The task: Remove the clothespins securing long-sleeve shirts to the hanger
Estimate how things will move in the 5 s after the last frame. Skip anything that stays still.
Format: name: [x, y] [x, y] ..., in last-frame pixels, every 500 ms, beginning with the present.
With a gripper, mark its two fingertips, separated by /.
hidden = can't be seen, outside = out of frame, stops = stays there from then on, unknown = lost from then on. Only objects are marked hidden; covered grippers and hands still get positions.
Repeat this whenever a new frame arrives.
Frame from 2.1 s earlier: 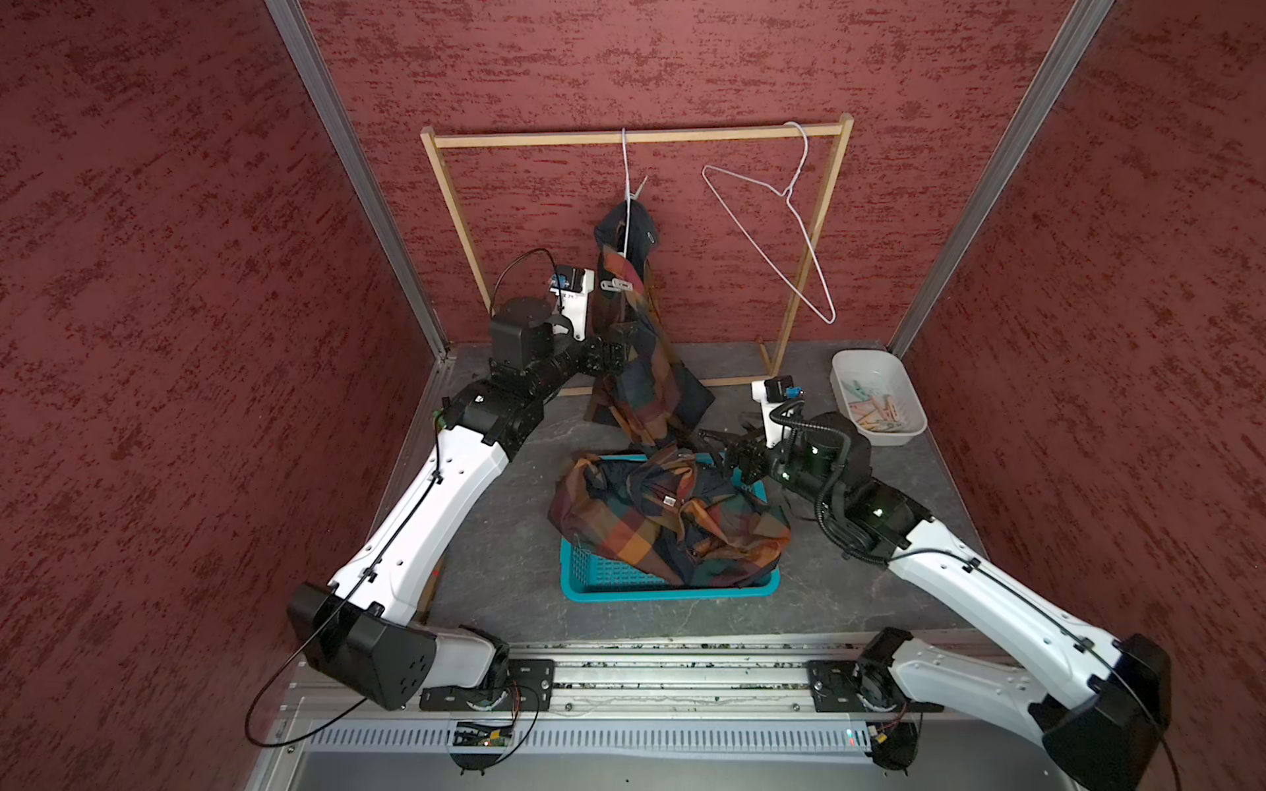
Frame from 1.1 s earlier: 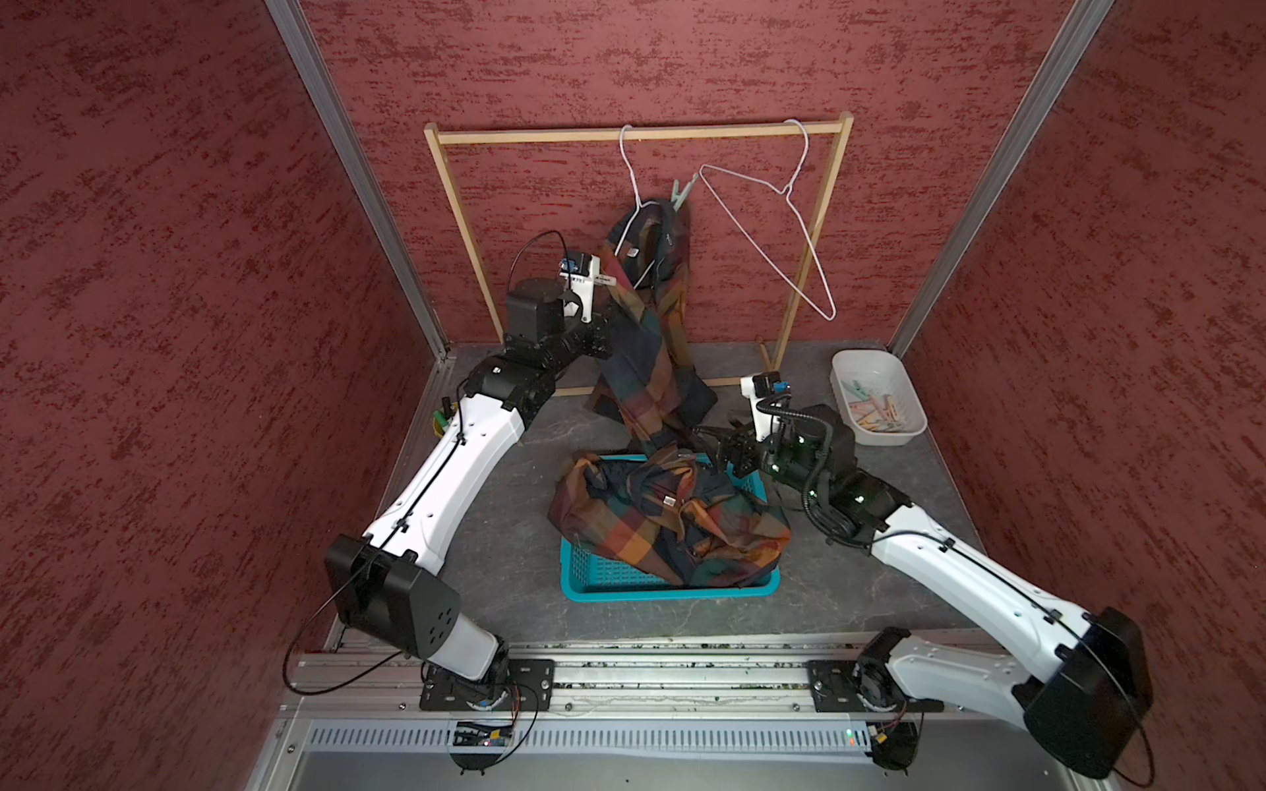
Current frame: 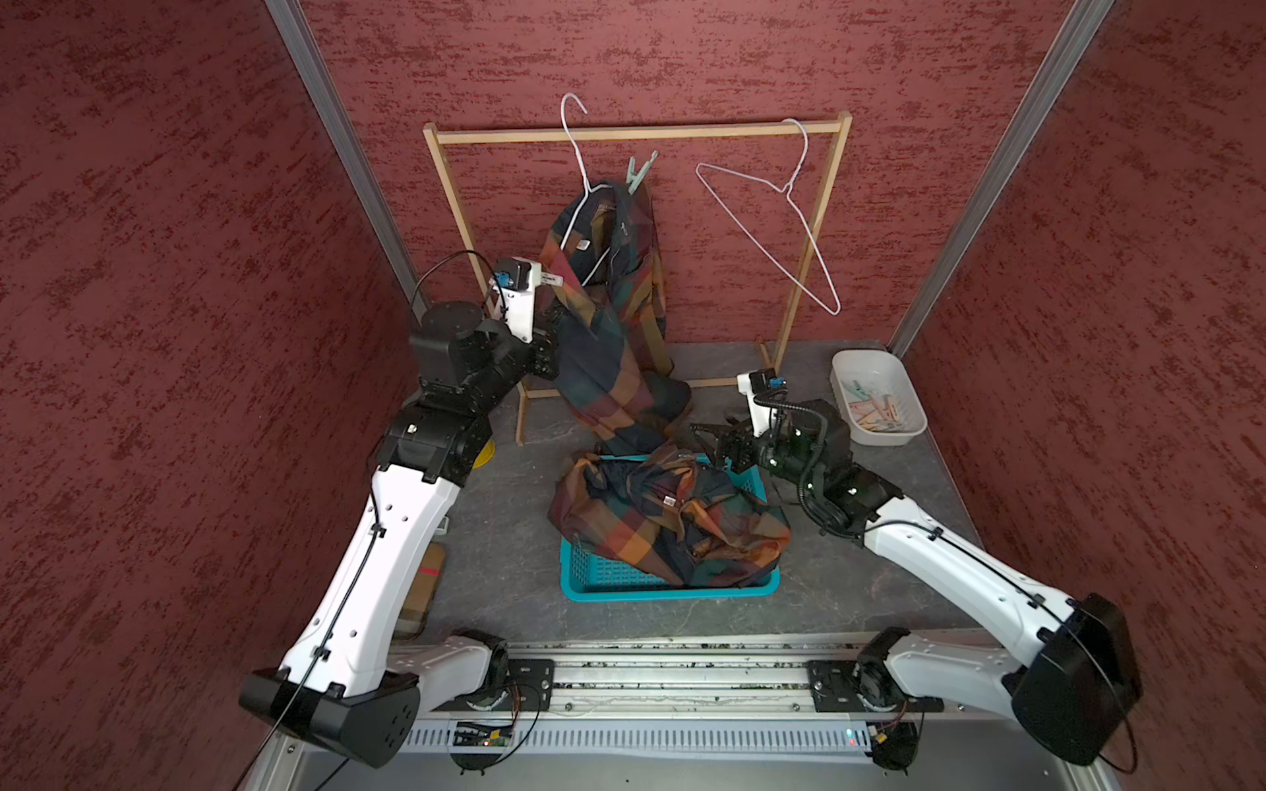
plaid long-sleeve shirt: [613, 322] [595, 336] [635, 282] [663, 271] [686, 271] [687, 320] [677, 415] [662, 479] stops
white wire hanger: [595, 204] [582, 235] [624, 164] [657, 146] [683, 152] [676, 200] [674, 307] [670, 392] stops
mint green clothespin: [639, 172] [633, 200] [740, 114] [817, 85] [882, 77] [859, 131] [795, 269] [758, 372] [741, 374] [728, 374] hidden
white clothespin: [548, 279] [518, 307] [503, 244] [491, 229] [493, 233] [505, 286] [544, 361] [569, 422] stops
robot's left gripper: [557, 308]/[559, 308] [534, 336]/[535, 337] [534, 279]/[535, 280] [530, 276]/[531, 278] [538, 285]/[539, 287] [545, 329]/[545, 331] [575, 402]/[575, 403] [587, 467]/[587, 468] [581, 458]/[581, 459] [579, 452]/[580, 453] [581, 448]/[581, 449]
robot's right gripper: [692, 427]/[722, 413] [707, 411]/[742, 399] [719, 396]/[754, 390] [750, 375]/[788, 375] [742, 386]/[765, 377] [708, 422]/[719, 409] [687, 503]/[692, 487] [697, 531]/[710, 520] [734, 487]/[759, 466] [698, 424]/[719, 401] [684, 392]/[707, 360]

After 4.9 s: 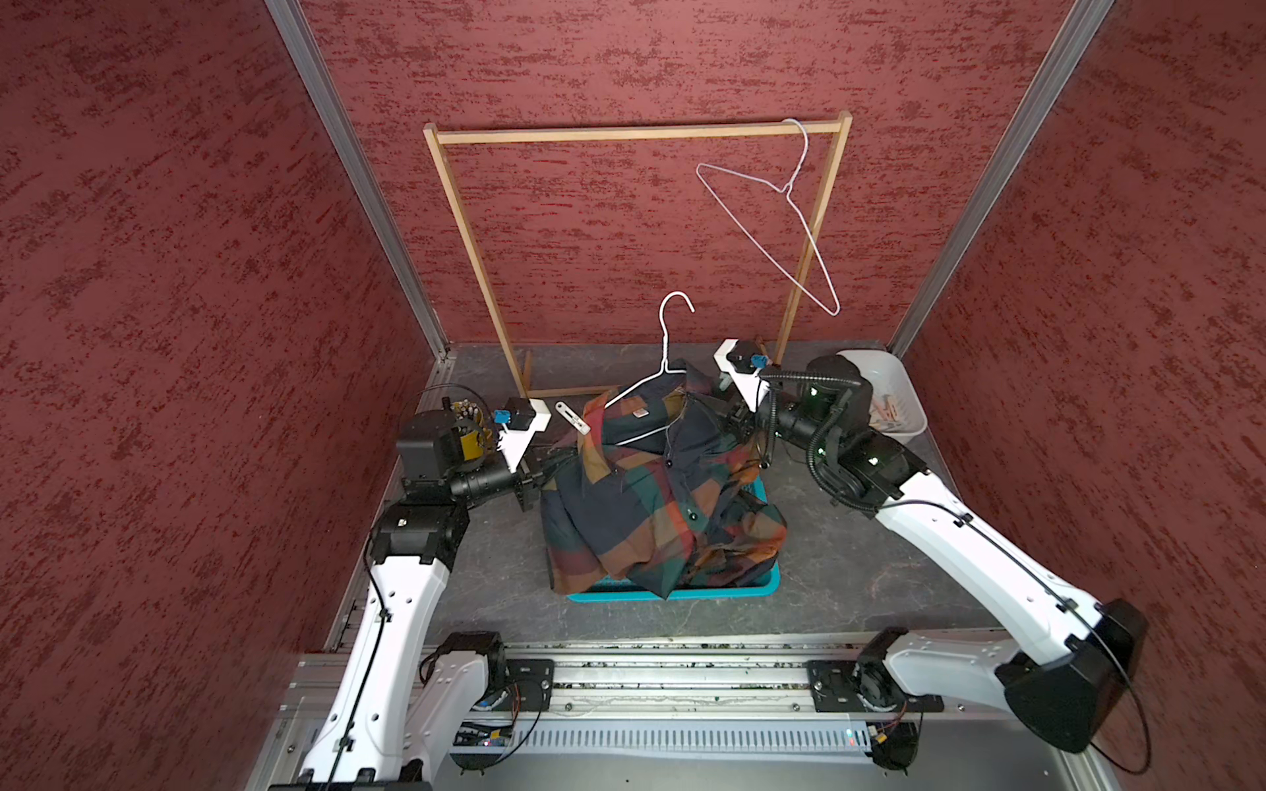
white wire hanger: [665, 390] [669, 392] [671, 395] [676, 396] [682, 396] [681, 403] [670, 411] [662, 419] [653, 421] [635, 418] [631, 419]
robot's left gripper: [581, 448]/[581, 449] [580, 450]/[581, 451] [584, 451]/[584, 453] [574, 433]/[588, 457] [541, 419]/[579, 470] [572, 372]/[598, 427] [618, 387]/[630, 427] [636, 417]/[637, 420] [630, 422]/[631, 424] [608, 414]/[609, 415] [609, 418]/[609, 420]
robot's right gripper: [689, 393]/[713, 363] [673, 400]/[692, 363] [669, 389]/[677, 367] [672, 390]/[673, 387] [687, 382]/[688, 379] [682, 401]/[683, 398] [671, 405]/[673, 402] [665, 407]/[667, 404] [690, 412]/[707, 379] [750, 432]/[767, 395] [742, 429]/[749, 392]

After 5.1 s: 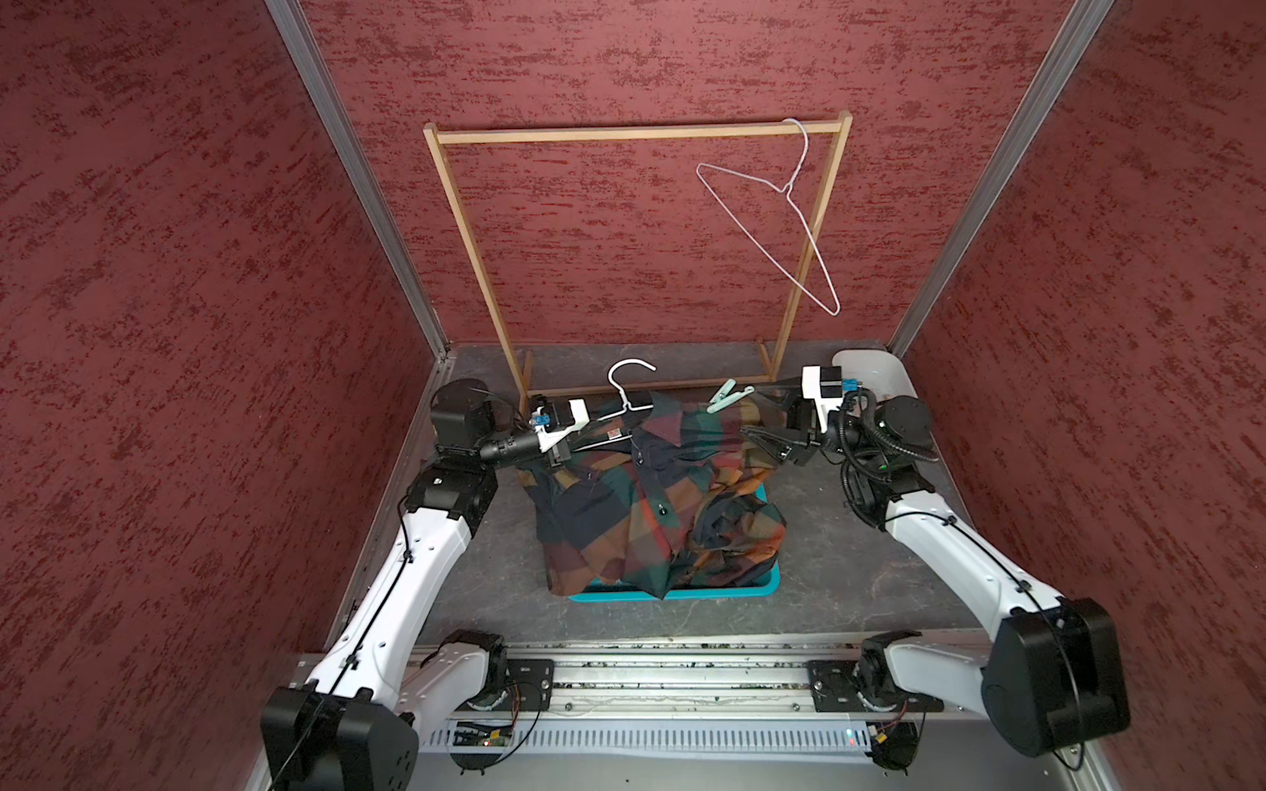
mint green clothespin: [728, 395] [730, 397] [730, 399] [730, 401] [728, 404] [731, 402] [764, 386] [805, 405] hidden hidden hidden
robot's right gripper: [741, 425]/[747, 388] [737, 413]/[739, 379] [731, 412]/[730, 379] [723, 410]/[721, 381] [719, 397]/[718, 388] [714, 393]/[714, 386] [763, 355]/[766, 348] [816, 382]/[821, 382] [866, 388]/[871, 390] [881, 379]/[886, 382] [877, 376]/[899, 387]

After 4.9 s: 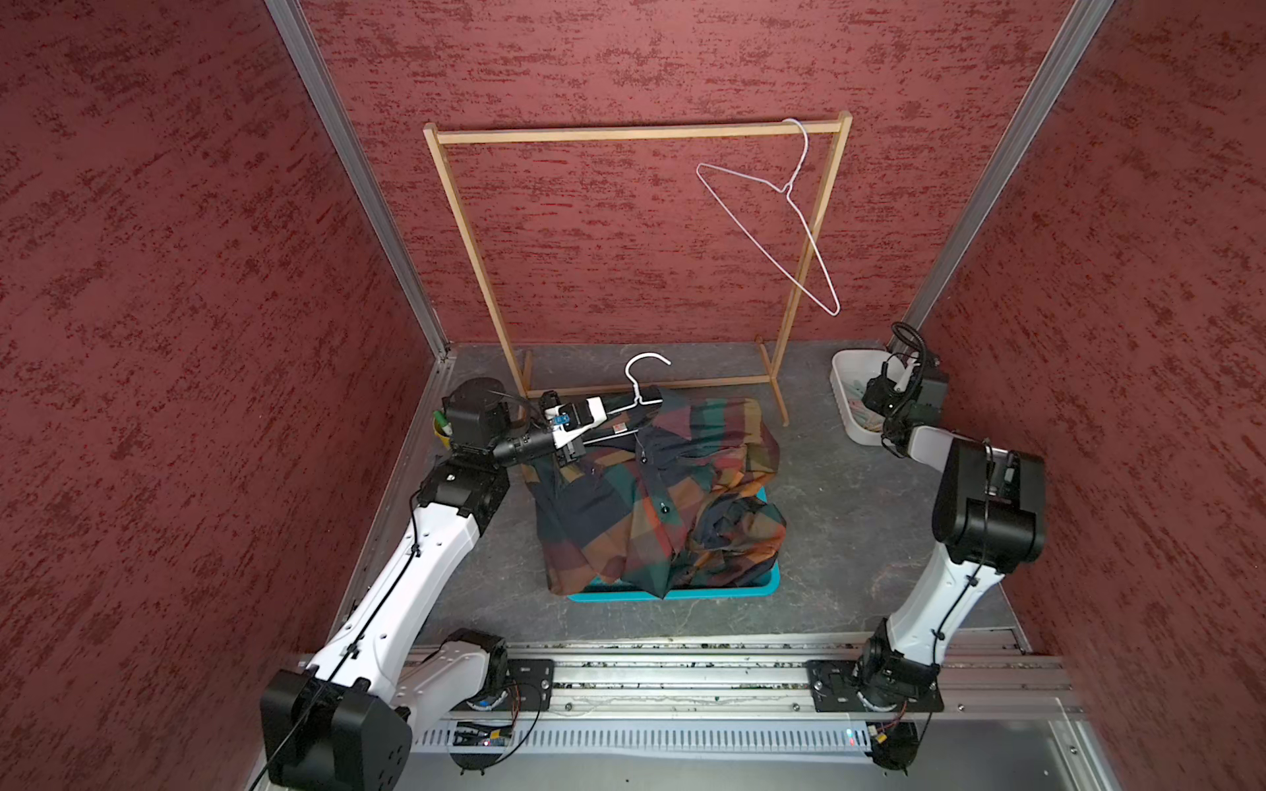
white wire hanger: [643, 413] [643, 413] [643, 413] [643, 415] [639, 409] [664, 410] [691, 406] [691, 411] [672, 419] stops
white clothespin: hidden hidden hidden hidden hidden hidden [589, 397] [586, 398] [570, 409] stops
robot's left gripper: [618, 411]/[619, 412] [620, 411]/[620, 412] [620, 410]/[620, 412] [621, 412]/[621, 413] [617, 405]/[619, 413] [573, 363]/[595, 410] [548, 374]/[566, 418] [560, 373]/[567, 417] stops
robot's right gripper: [875, 381]/[895, 392] [840, 381]/[860, 383] [762, 416]/[778, 389] [681, 407]/[693, 377] [664, 414]/[664, 413] [690, 412]/[691, 410] [719, 410]/[720, 408] [715, 410]/[715, 409] [701, 415]/[702, 414] stops

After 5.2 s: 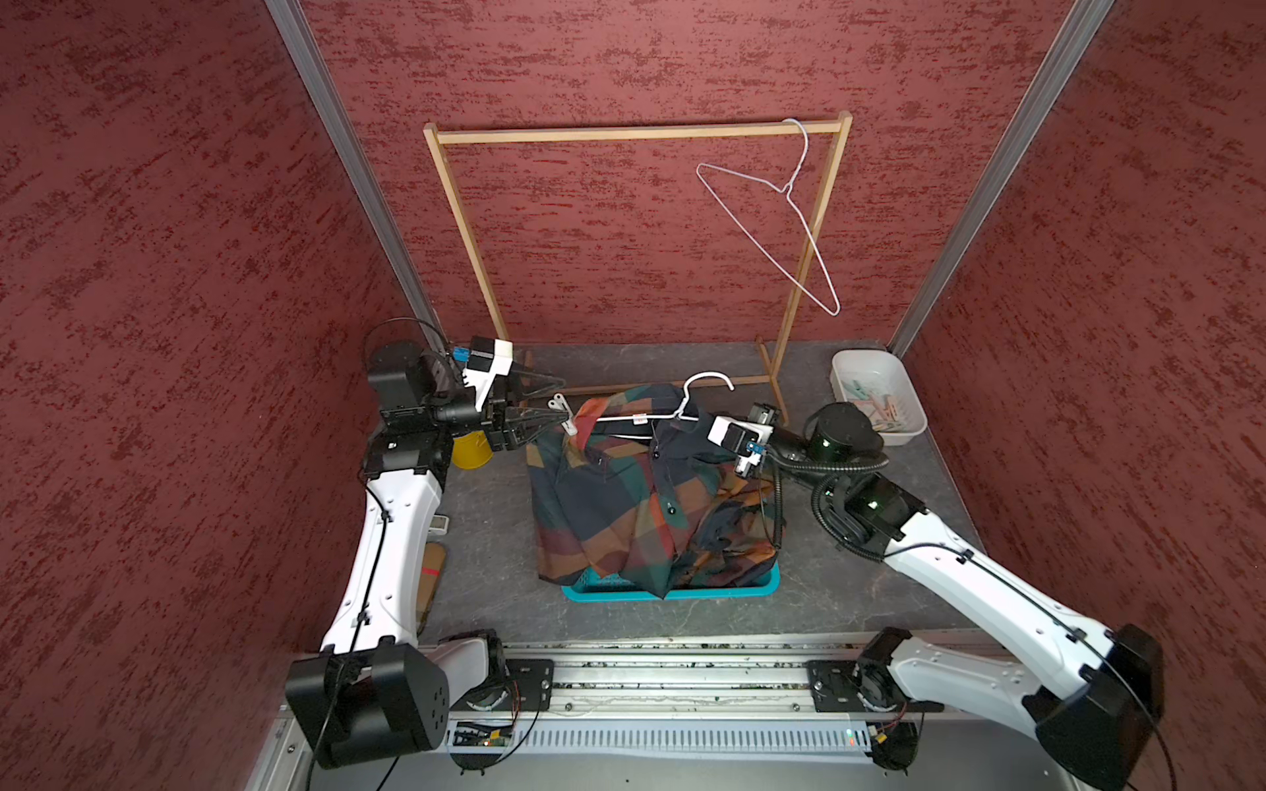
white clothespin: [562, 413] [560, 411] [560, 411] [560, 410] [560, 409] [560, 409] [574, 411] [600, 407] [620, 390] [637, 370] [636, 364]
robot's left gripper: [564, 383]/[566, 414] [565, 389]/[566, 412] [565, 399]/[566, 404] [565, 389]/[566, 417] [565, 399]/[565, 406] [564, 399]/[565, 406] [568, 401]/[568, 409] [605, 399]/[607, 408] [622, 381]/[626, 388] [637, 356]/[642, 363] [636, 343]/[642, 348]
robot's right gripper: [695, 416]/[695, 414] [691, 414]/[691, 412] [690, 412]/[691, 410] [690, 409]/[691, 407] [687, 408]/[687, 407] [680, 408]/[681, 406] [687, 437]/[687, 436] [697, 464]/[697, 462] [719, 445]/[741, 428] [688, 405]/[709, 384] [649, 383]/[669, 360]

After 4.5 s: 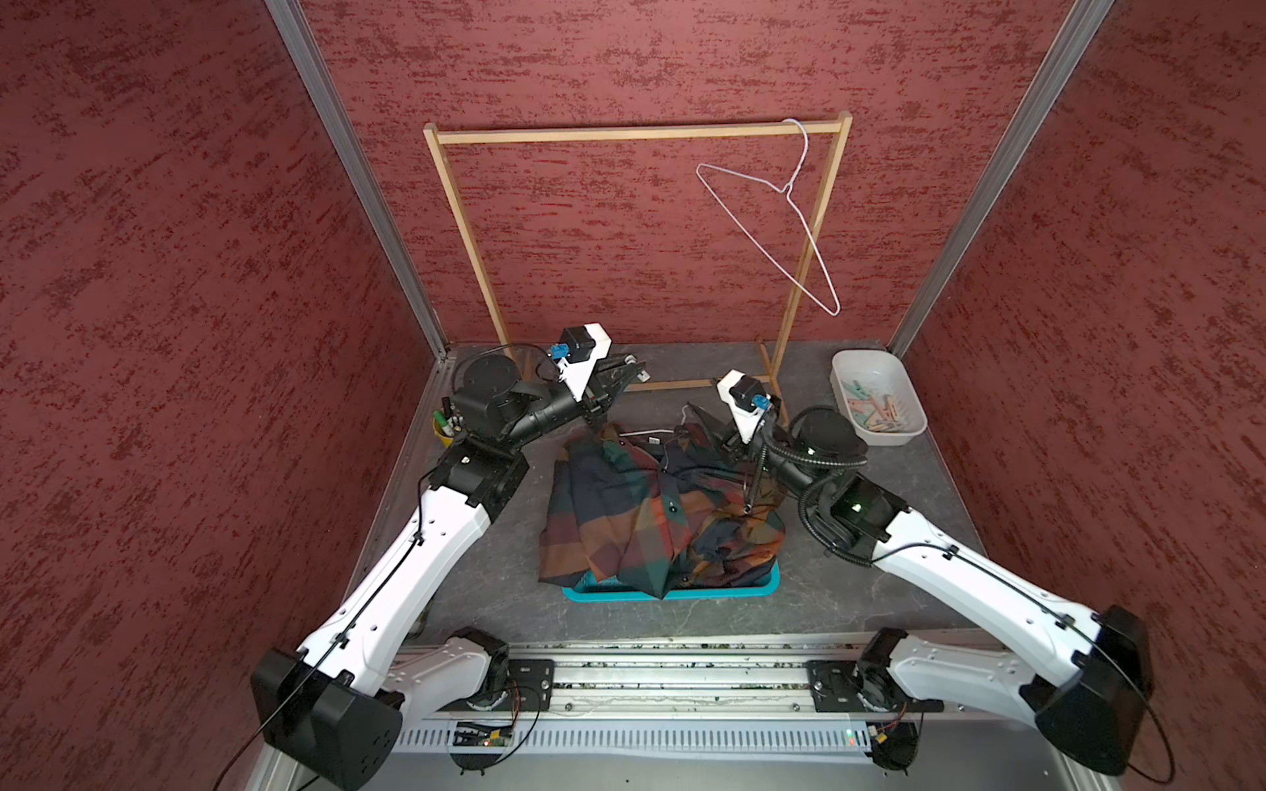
white clothespin: [637, 370] [636, 364] [634, 358] [633, 352] [653, 356] [674, 359] [722, 367] hidden hidden hidden [866, 401]
robot's left gripper: [637, 356]/[642, 363] [636, 343]/[642, 348] [635, 340]/[641, 345] [635, 342]/[640, 347] [639, 348]/[645, 354] [626, 336]/[653, 366] [541, 316]/[592, 352] [516, 313]/[562, 339] [507, 314]/[556, 333] [536, 340]/[575, 352] [572, 383]/[603, 390]
robot's right gripper: [688, 405]/[709, 384] [649, 383]/[669, 360] [629, 384]/[647, 361] [619, 376]/[637, 354] [623, 364]/[631, 354] [627, 362]/[633, 356] [712, 371]/[718, 368] [822, 401]/[828, 402] [858, 400]/[863, 403] [858, 391]/[869, 400] [868, 376]/[882, 386]

